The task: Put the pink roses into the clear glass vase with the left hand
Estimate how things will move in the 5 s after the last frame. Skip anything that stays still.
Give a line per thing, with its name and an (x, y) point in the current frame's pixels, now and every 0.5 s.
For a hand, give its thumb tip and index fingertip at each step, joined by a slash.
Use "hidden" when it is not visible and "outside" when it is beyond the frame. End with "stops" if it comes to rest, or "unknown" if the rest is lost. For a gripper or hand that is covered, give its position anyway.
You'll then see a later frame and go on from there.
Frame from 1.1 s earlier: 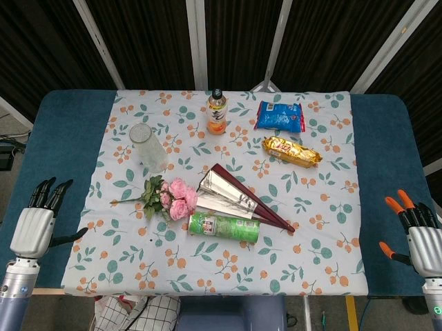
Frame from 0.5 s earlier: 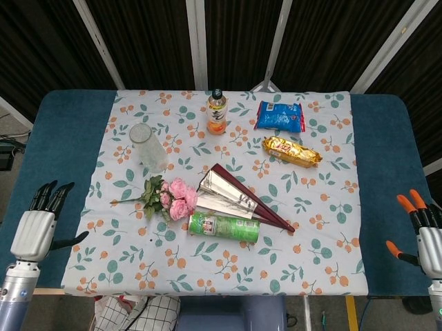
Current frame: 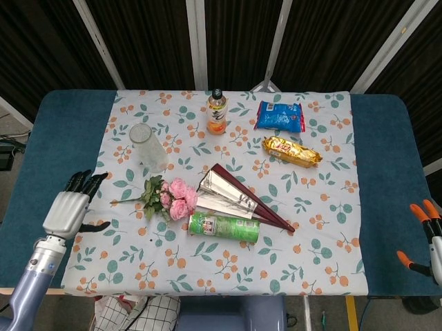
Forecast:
pink rose bouquet: (166, 199) (166, 199) (166, 199) (166, 199) (170, 201) (181, 192) (195, 166) (168, 113) (157, 85) (153, 87) (154, 89)
left robot hand: (108, 223)/(106, 174) (148, 221)/(153, 176) (159, 215)/(165, 172) (167, 213)/(173, 176) (173, 212)/(178, 181) (181, 202)/(184, 169) (189, 181)/(187, 139) (158, 133)/(160, 77) (148, 109)/(147, 54) (145, 112)/(143, 59) (147, 113)/(143, 62)
right robot hand: (399, 253)/(412, 205) (403, 250)/(416, 203) (403, 247)/(417, 201) (403, 246)/(419, 199) (403, 244)/(420, 198) (404, 242)/(421, 197) (405, 240)/(425, 196) (411, 238)/(433, 195) (417, 237)/(440, 196) stops

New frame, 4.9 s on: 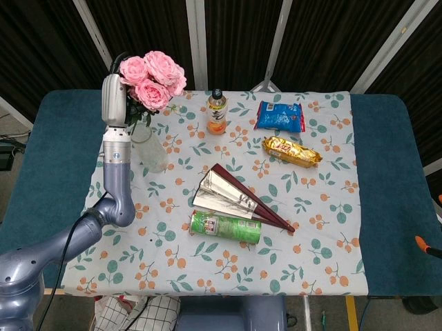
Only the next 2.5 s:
pink rose bouquet: (151, 88) (165, 96) (137, 126) (127, 134) stops
left robot hand: (144, 112)/(140, 60) (157, 117)/(155, 68) (125, 141)/(135, 92) (114, 160)/(115, 107) (94, 171)/(80, 117) (97, 223)/(87, 179)
right robot hand: (416, 238)/(440, 197) (416, 238)/(439, 197) (415, 237)/(439, 196) (413, 237)/(436, 197) (411, 237)/(434, 195) (403, 239)/(417, 194)

